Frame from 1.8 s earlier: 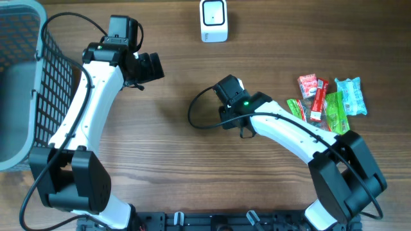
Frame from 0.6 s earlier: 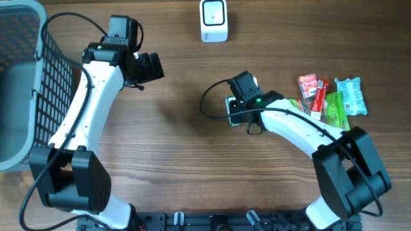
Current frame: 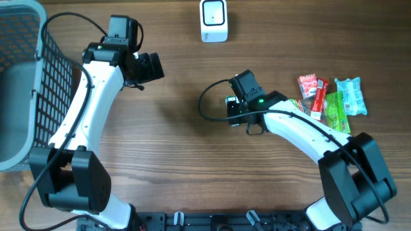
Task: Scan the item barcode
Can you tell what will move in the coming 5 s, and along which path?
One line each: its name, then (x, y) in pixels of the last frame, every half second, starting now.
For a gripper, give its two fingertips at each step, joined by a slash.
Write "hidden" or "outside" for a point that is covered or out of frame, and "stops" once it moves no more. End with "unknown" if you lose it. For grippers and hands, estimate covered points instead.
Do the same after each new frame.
right gripper: (231, 123)/(228, 103) (234, 126)/(232, 106) (236, 124)/(234, 105) (225, 114)/(227, 93) (225, 113)/(232, 93) (232, 114)/(239, 94) (232, 116)/(239, 97) (219, 116)/(227, 100) (216, 112)/(224, 99) (229, 103)/(238, 90) (238, 83)/(241, 63)

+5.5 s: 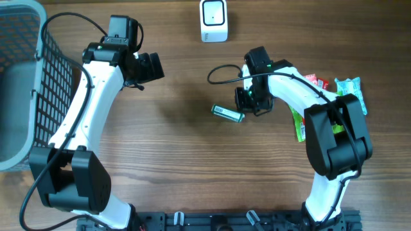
small green and white box: (228, 114) (227, 115) (227, 114) (228, 114) (230, 112) (231, 110) (235, 106) (239, 103) (239, 100) stops
right gripper: (240, 110)/(237, 89) (240, 119)/(235, 99) (235, 124)/(230, 109) (234, 124)/(232, 116) (235, 122)/(235, 113) (236, 118)/(237, 109) (240, 113)/(242, 103) (243, 108)/(245, 98) (240, 105)/(243, 97) (237, 107)/(242, 98) (235, 107)/(241, 99)

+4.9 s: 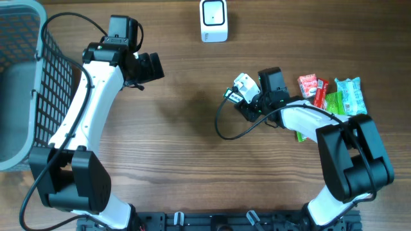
small green and white box: (237, 99) (236, 99) (235, 99) (234, 98) (224, 78) (203, 24) (211, 16) (217, 19) (217, 29) (237, 61) (264, 109)
right gripper: (235, 107)/(241, 99) (233, 105)/(240, 98) (234, 110)/(242, 103) (234, 107)/(241, 100) (223, 87)/(229, 79) (202, 31)/(206, 23) (209, 22)/(213, 16) (214, 25)/(219, 20) (216, 35)/(221, 29) (236, 67)/(239, 55) (258, 111)/(255, 90)

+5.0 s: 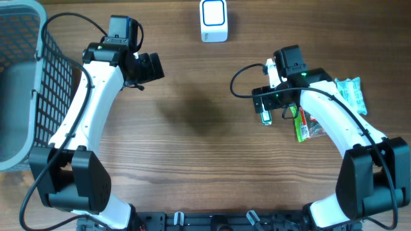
left gripper: (157, 54)/(163, 76) (157, 54)/(163, 76) (157, 54)/(163, 76) (157, 54)/(163, 76) (157, 54)/(163, 76) (157, 54)/(163, 76) (157, 54)/(163, 76) (157, 54)/(163, 76) (146, 47)/(155, 74) (117, 76)/(138, 93) (83, 118)/(118, 120)
right gripper: (258, 112)/(255, 90) (256, 105)/(253, 84) (264, 91)/(275, 73) (281, 73)/(316, 61) (306, 114)/(353, 102) (301, 118)/(349, 108) (285, 121)/(323, 113) (280, 122)/(316, 115) stops

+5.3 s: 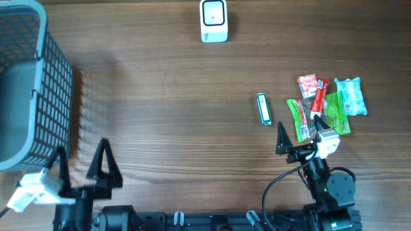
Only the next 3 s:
left gripper: (61, 146)/(105, 138) (91, 112)/(134, 122) (111, 117)/(145, 118) (110, 119)/(147, 120) stops

